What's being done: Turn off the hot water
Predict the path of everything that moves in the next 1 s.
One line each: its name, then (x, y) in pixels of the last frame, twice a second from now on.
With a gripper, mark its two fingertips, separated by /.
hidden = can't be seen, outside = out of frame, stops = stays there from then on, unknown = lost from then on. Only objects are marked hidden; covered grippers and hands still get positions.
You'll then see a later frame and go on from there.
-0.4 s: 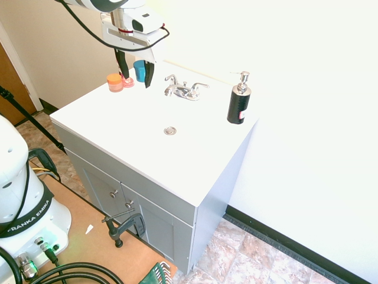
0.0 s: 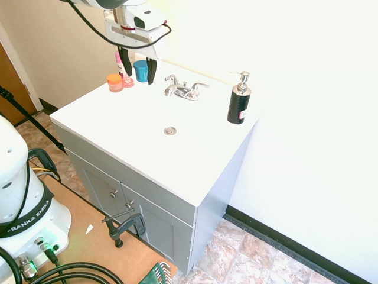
robot gripper with black fingers: (130, 76)/(150, 85) (160, 72)/(175, 77) (169, 82)/(184, 86)

